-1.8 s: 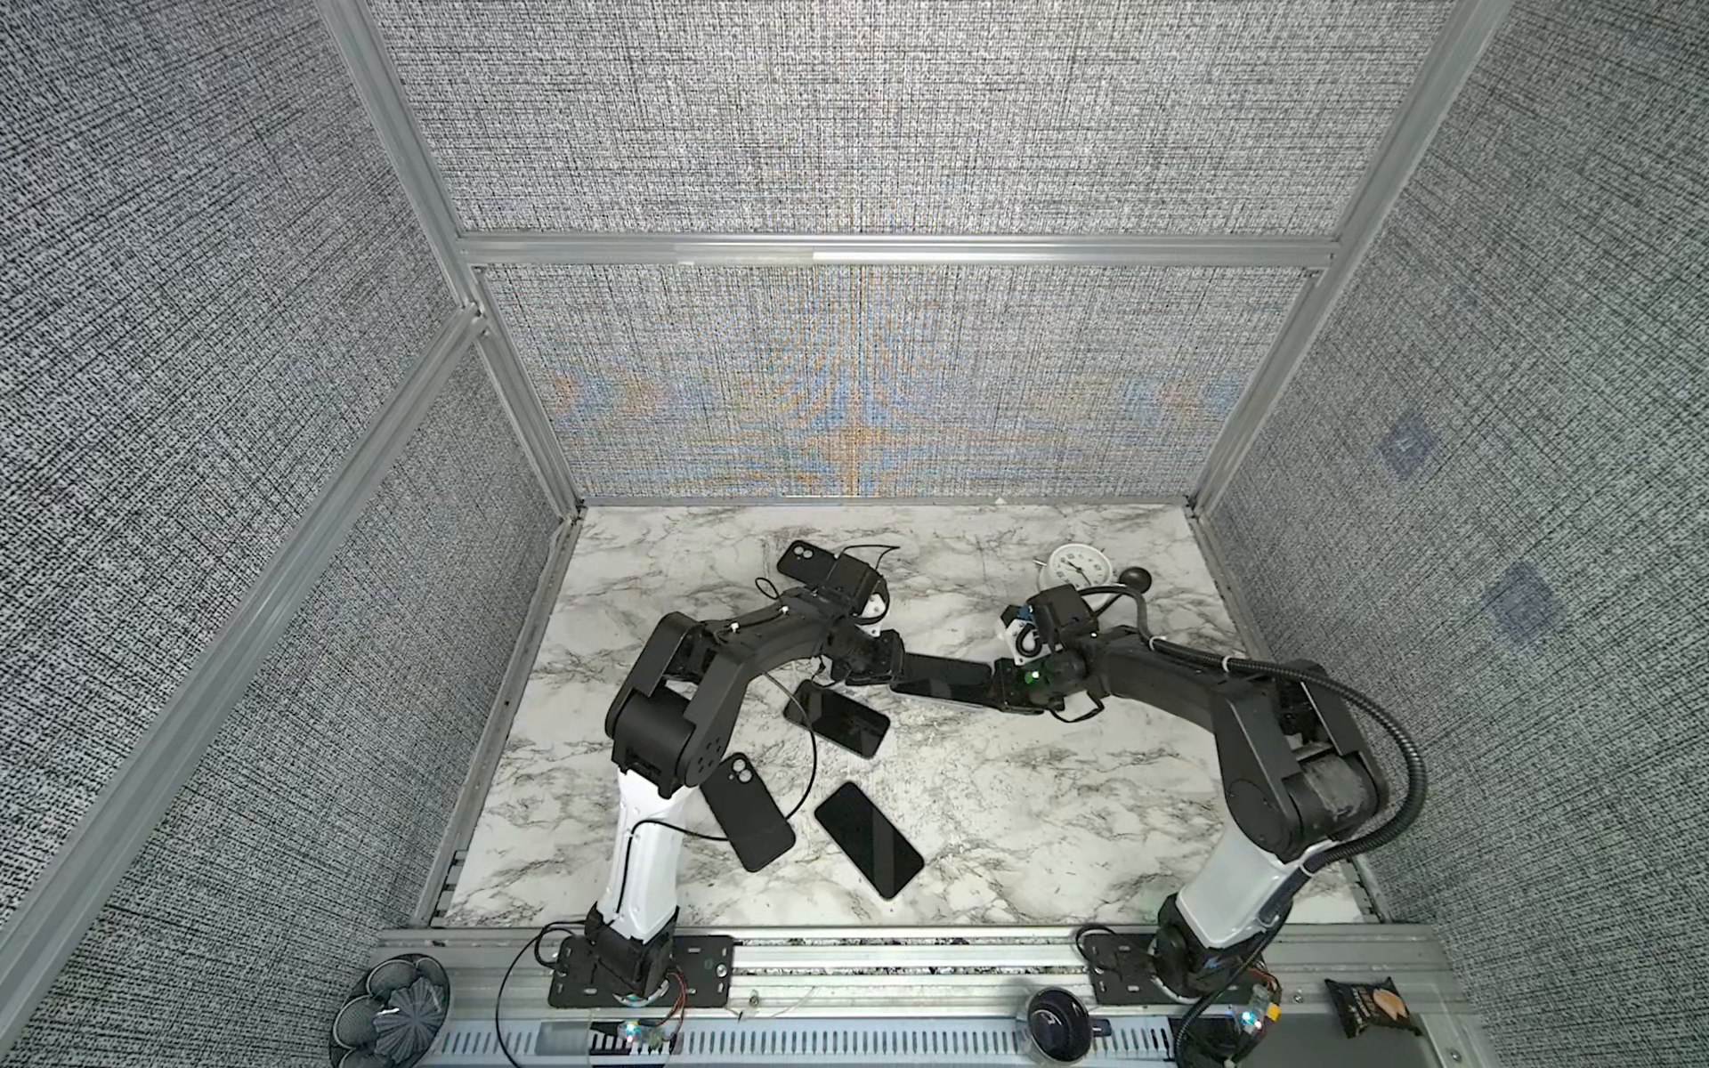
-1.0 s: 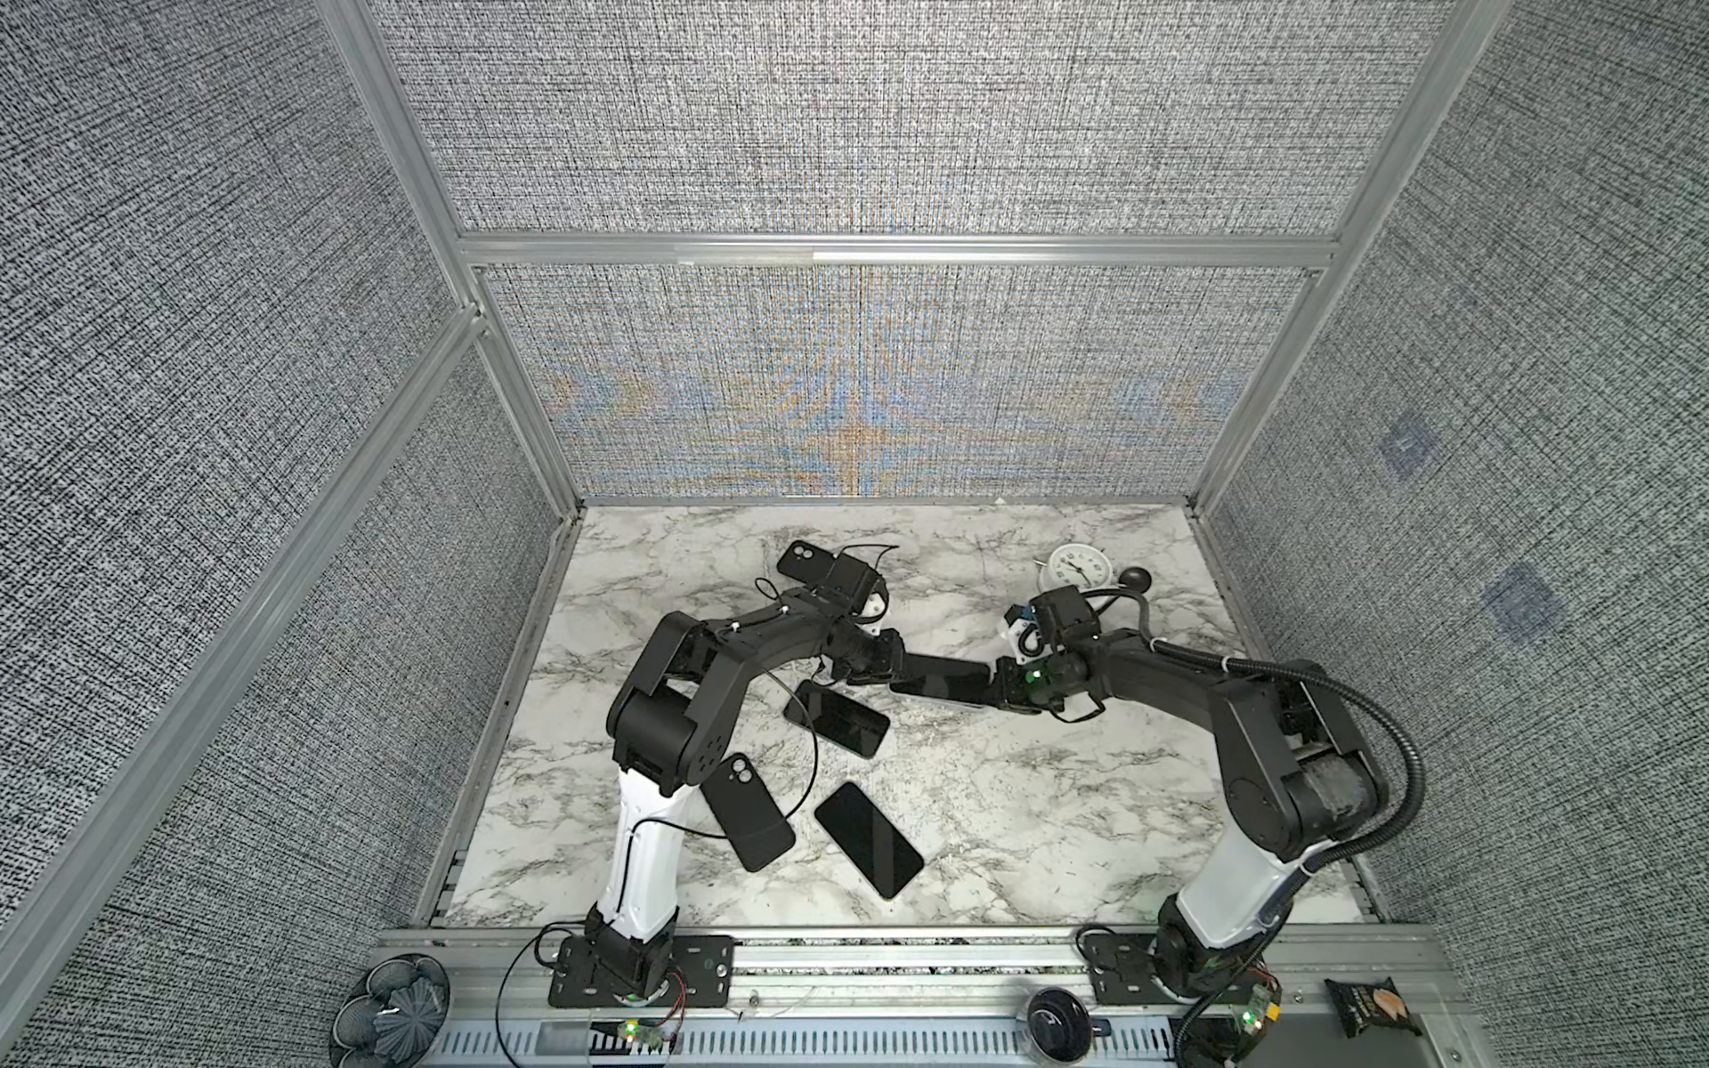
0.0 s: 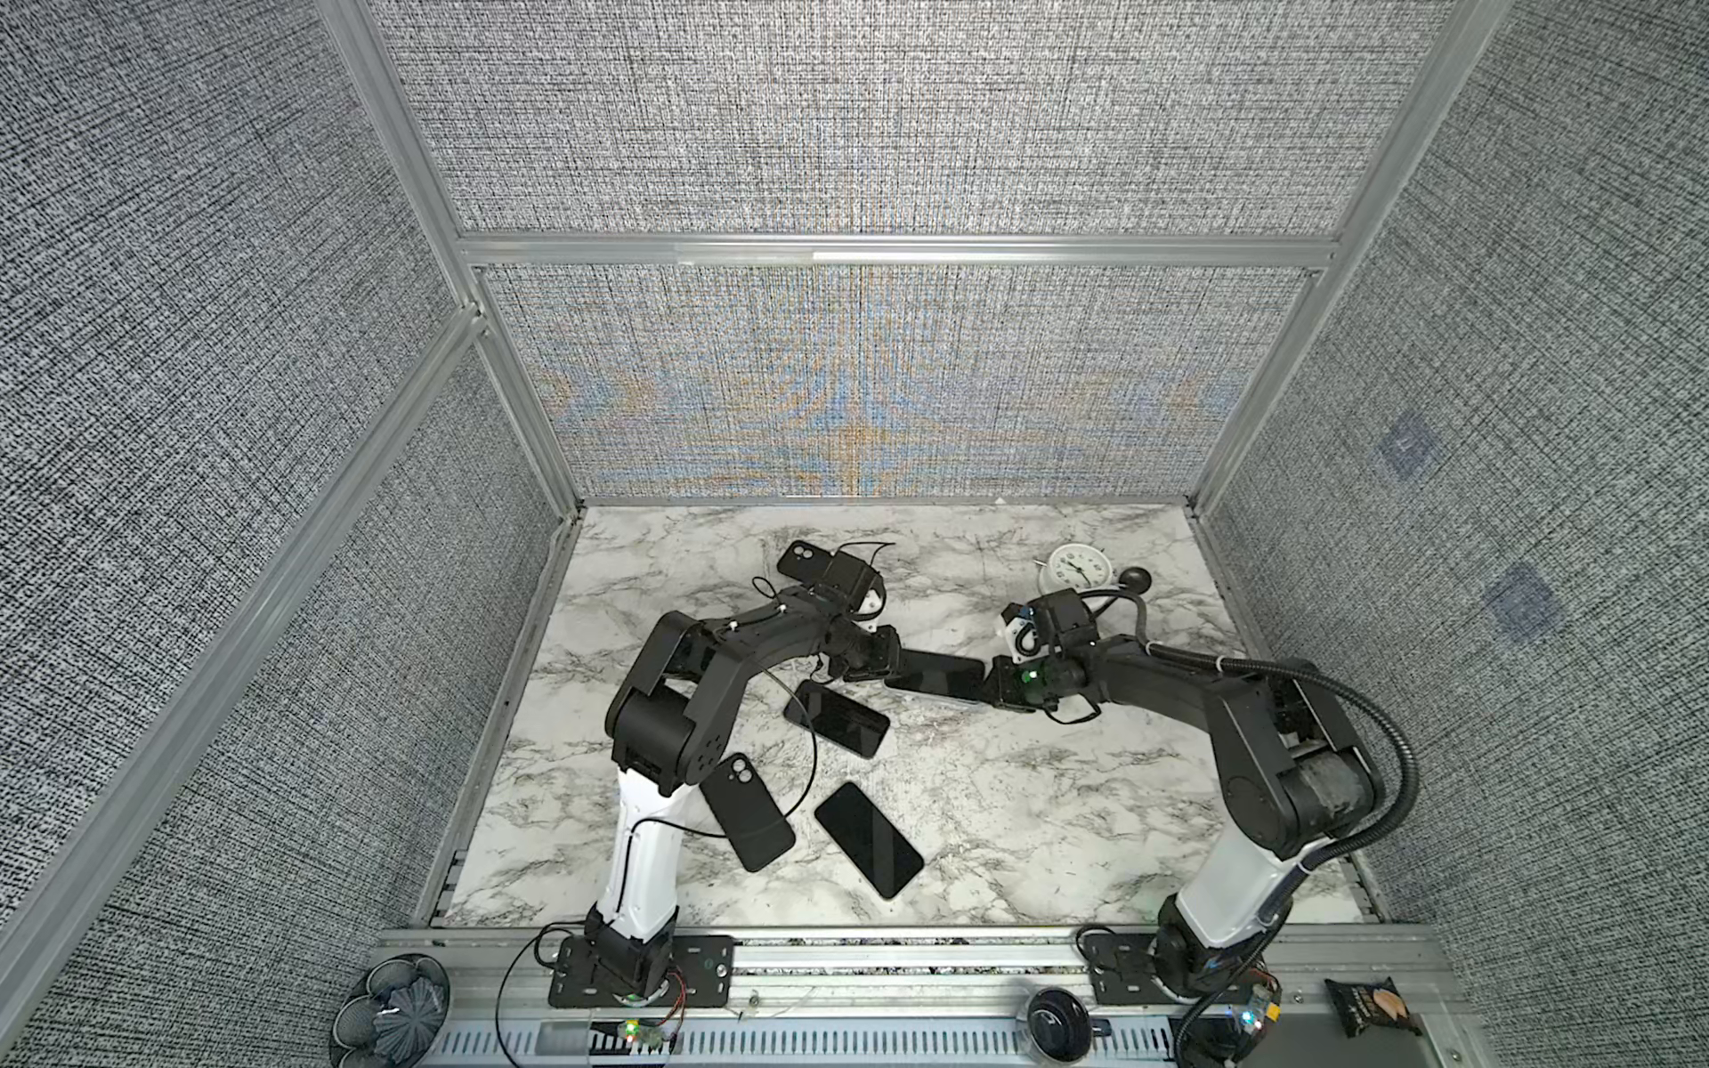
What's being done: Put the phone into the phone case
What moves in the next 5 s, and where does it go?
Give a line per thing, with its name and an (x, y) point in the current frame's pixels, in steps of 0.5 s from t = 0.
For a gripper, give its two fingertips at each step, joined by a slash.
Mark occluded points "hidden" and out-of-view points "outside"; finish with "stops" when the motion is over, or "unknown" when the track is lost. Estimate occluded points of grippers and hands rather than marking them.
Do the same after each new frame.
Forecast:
robot's left gripper: (887, 675)/(910, 673) (887, 675)/(910, 673) (887, 676)/(910, 673) (886, 670)/(908, 668) (886, 670)/(910, 667) (898, 697)/(928, 695) (906, 697)/(935, 694) (920, 682)/(949, 678) (921, 711)/(950, 703) (932, 721)/(956, 710) (922, 732)/(945, 721)
robot's right gripper: (975, 700)/(981, 701) (974, 702)/(981, 703) (974, 703)/(979, 704) (974, 701)/(977, 701) (975, 685)/(989, 686) (950, 646)/(983, 645) (953, 671)/(982, 671) (967, 728)/(987, 729) stops

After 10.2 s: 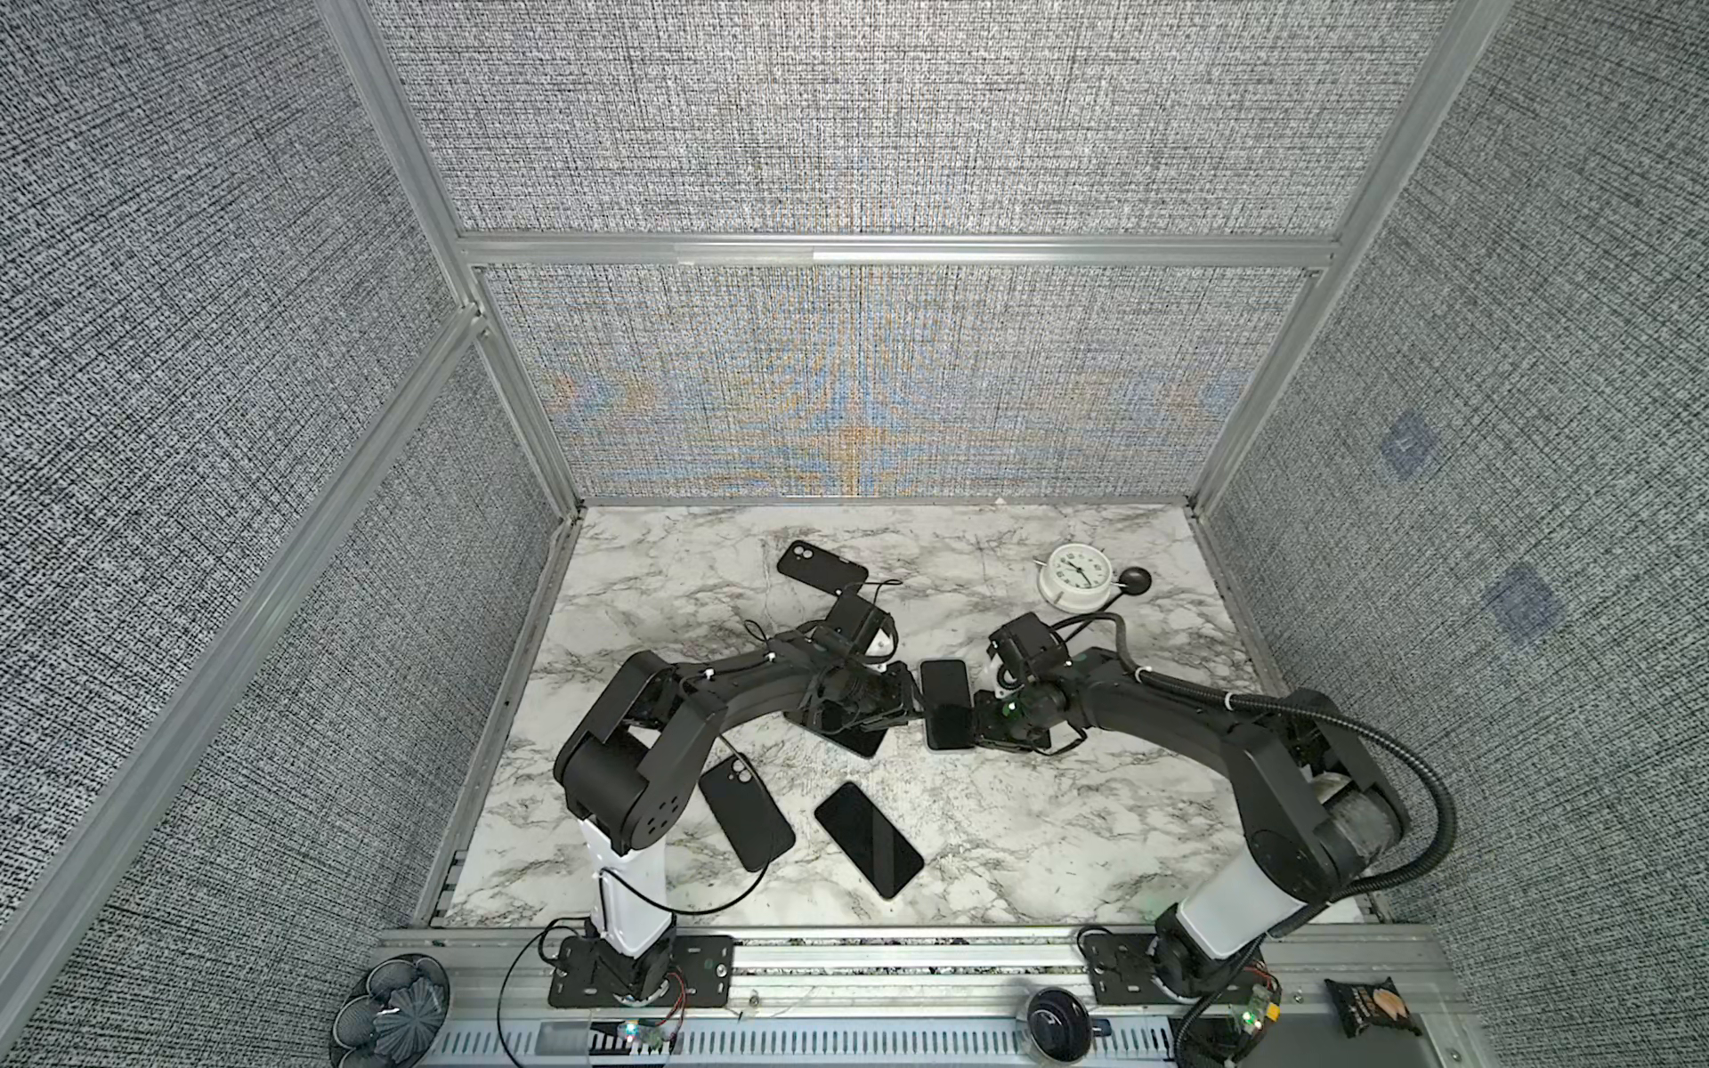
black phone in case: (948, 705) (948, 705) (948, 705) (948, 705) (948, 705) (948, 705) (959, 696) (985, 675) (1023, 655) (1015, 658) (1007, 665)
robot's left gripper: (909, 719)/(930, 712) (905, 720)/(927, 714) (908, 717)/(930, 711) (901, 710)/(924, 703) (846, 714)/(892, 700) (814, 723)/(867, 704) (809, 724)/(862, 704) (815, 714)/(868, 693) (820, 698)/(872, 677) (815, 705)/(868, 684) (805, 711)/(860, 691)
robot's right gripper: (968, 739)/(984, 741) (970, 738)/(990, 741) (971, 744)/(983, 746) (971, 728)/(992, 730) (932, 709)/(991, 709) (915, 699)/(973, 697) (925, 705)/(971, 702) (954, 681)/(1000, 678) (1002, 649)/(1048, 646) (991, 660)/(1035, 658) (986, 667)/(1029, 664)

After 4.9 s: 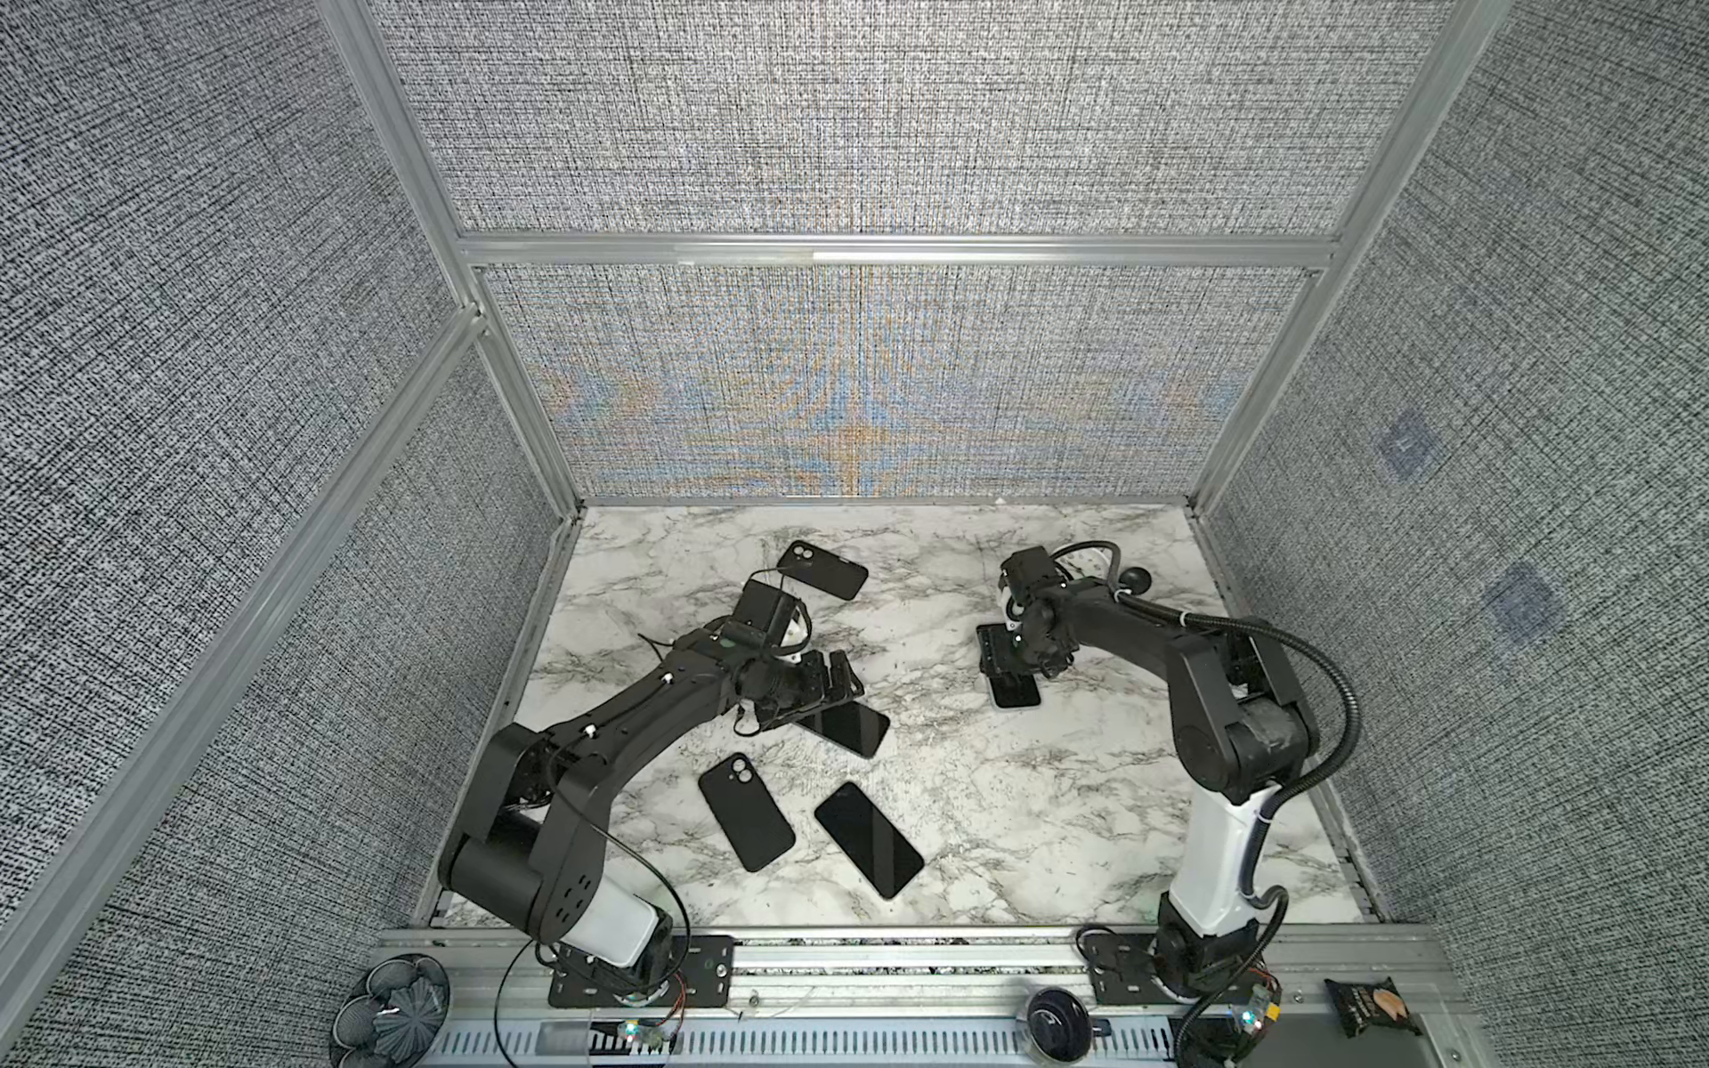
robot's left gripper: (805, 711)/(860, 690) (800, 712)/(855, 691) (793, 713)/(850, 693) (763, 706)/(821, 683) (738, 726)/(793, 693) (732, 729)/(787, 696) (732, 730)/(787, 697) (738, 728)/(791, 695) (775, 720)/(814, 689) (811, 702)/(828, 684) (829, 692)/(835, 683)
robot's right gripper: (986, 667)/(1029, 664) (985, 667)/(1030, 663) (984, 665)/(1040, 661) (931, 682)/(982, 661) (848, 730)/(883, 690) (836, 740)/(869, 697) (838, 740)/(868, 700) (843, 734)/(870, 701) (858, 737)/(889, 709) stops

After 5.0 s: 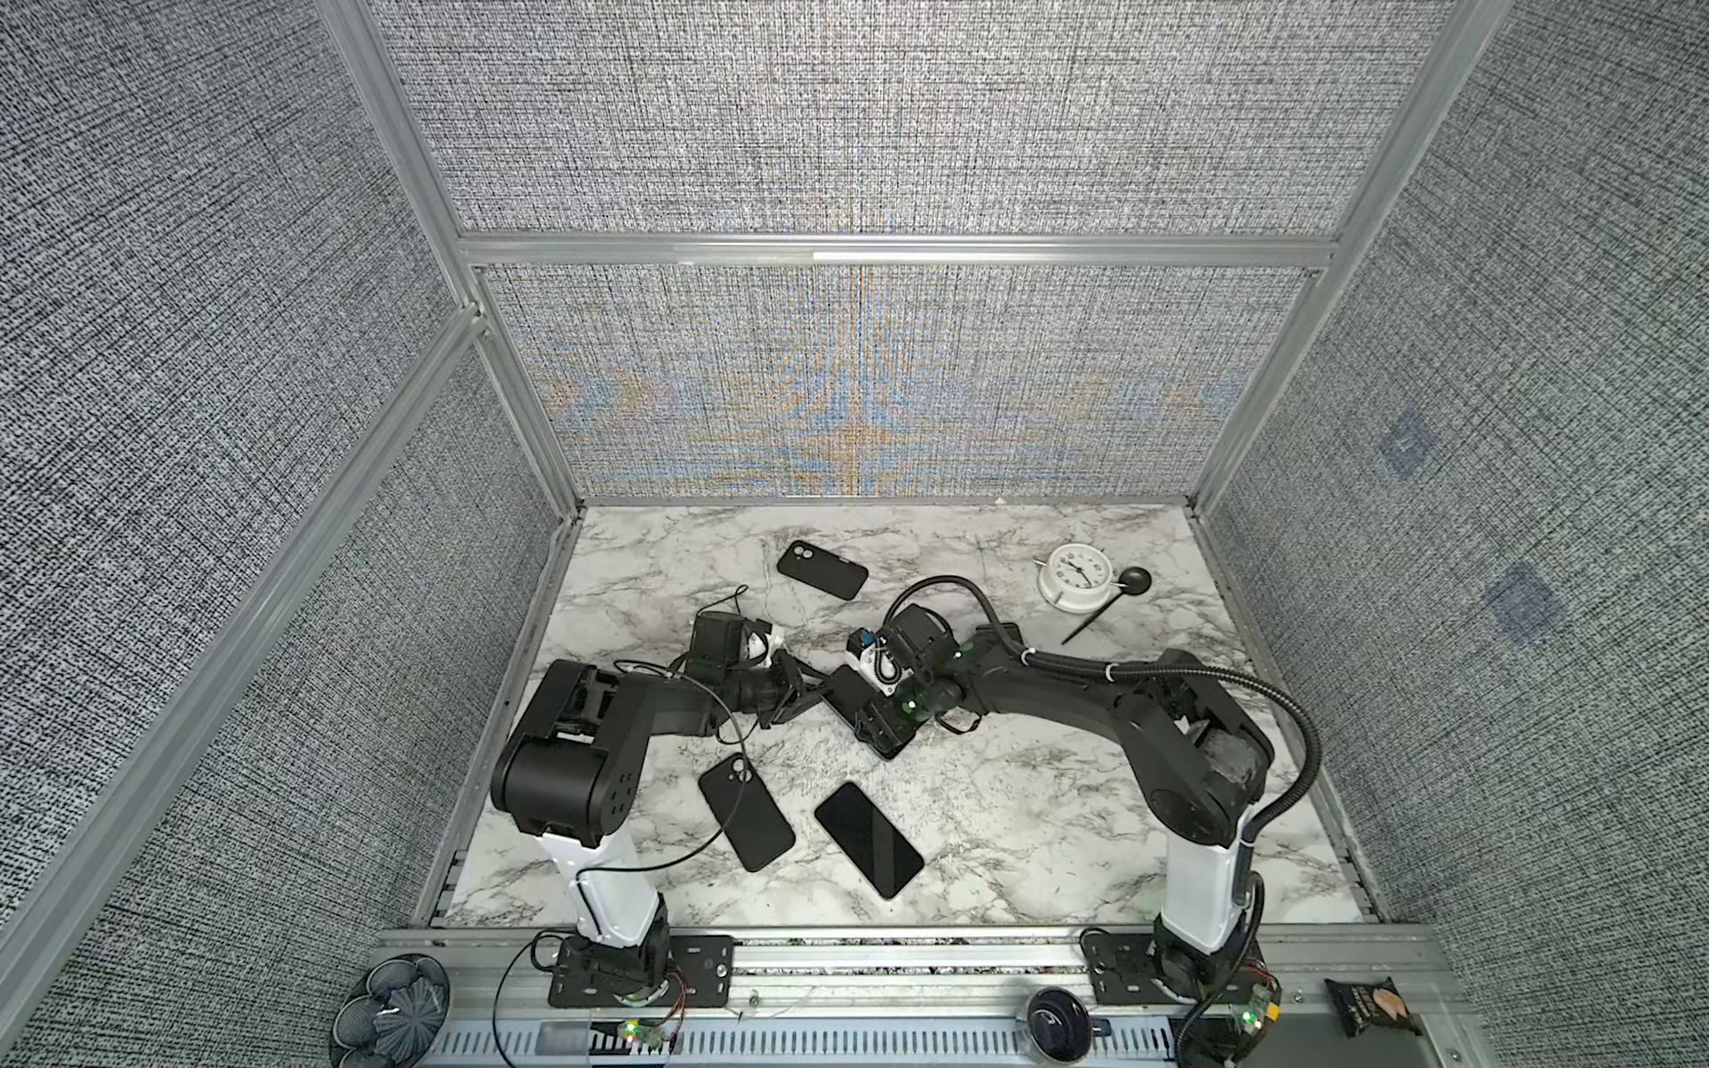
black smartphone: (868, 710) (868, 708) (870, 703) (876, 681) (887, 649) (903, 635) stops
robot's left gripper: (829, 692)/(835, 683) (834, 686)/(837, 683) (836, 683)/(838, 680) (839, 660)/(840, 657) (845, 637)/(845, 634) (861, 623)/(861, 620) stops
robot's right gripper: (860, 734)/(890, 708) (859, 730)/(890, 705) (862, 723)/(901, 690) (889, 701)/(938, 686) (916, 679)/(949, 699) (927, 647)/(936, 667) stops

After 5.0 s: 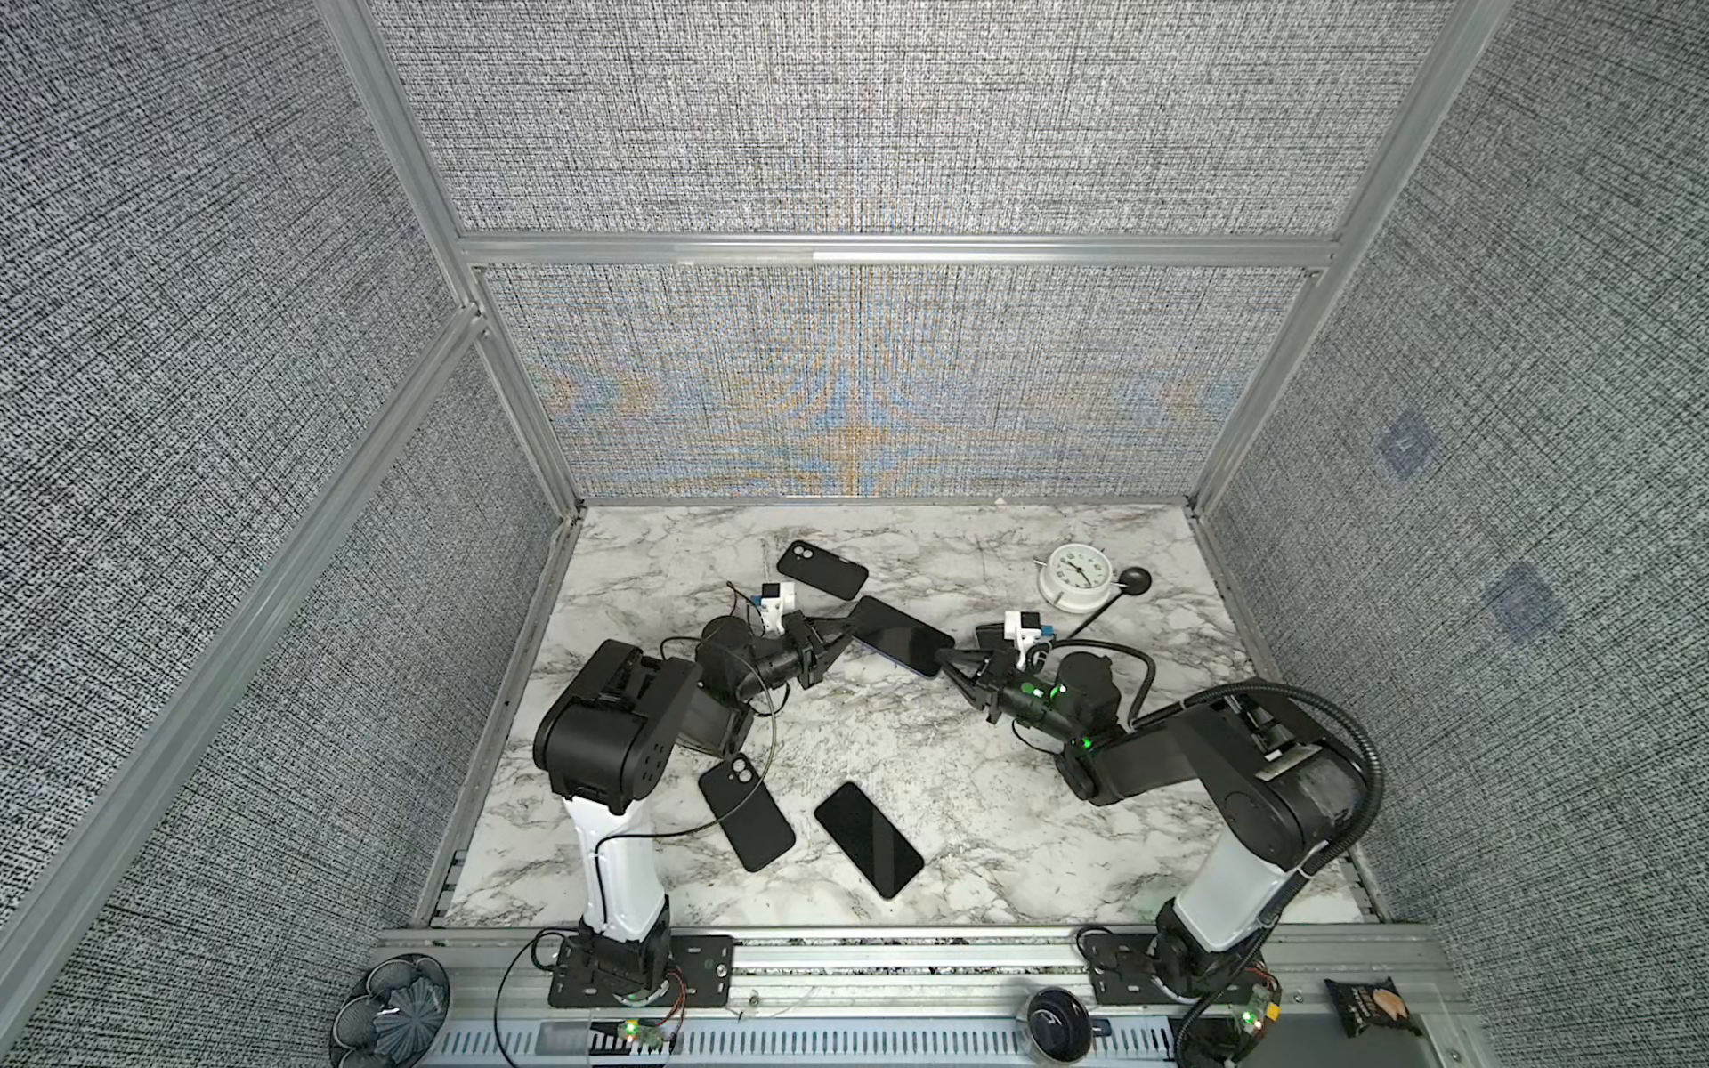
robot's left gripper: (859, 626)/(859, 623) (855, 636)/(859, 619) (839, 659)/(854, 638) (794, 653)/(828, 632) (754, 625)/(794, 601) (725, 559)/(762, 540) (750, 530)/(777, 521) (765, 556)/(789, 552) (778, 564)/(789, 563) (783, 571)/(786, 570) (789, 591)/(790, 591)
robot's right gripper: (937, 654)/(937, 656) (938, 648)/(938, 650) (944, 650)/(944, 652) (936, 646)/(937, 648) (930, 628)/(931, 630) (921, 606)/(922, 608) (924, 607)/(925, 609) (925, 608)/(926, 611) (930, 605)/(932, 607) (936, 608)/(938, 610) (951, 614)/(952, 616)

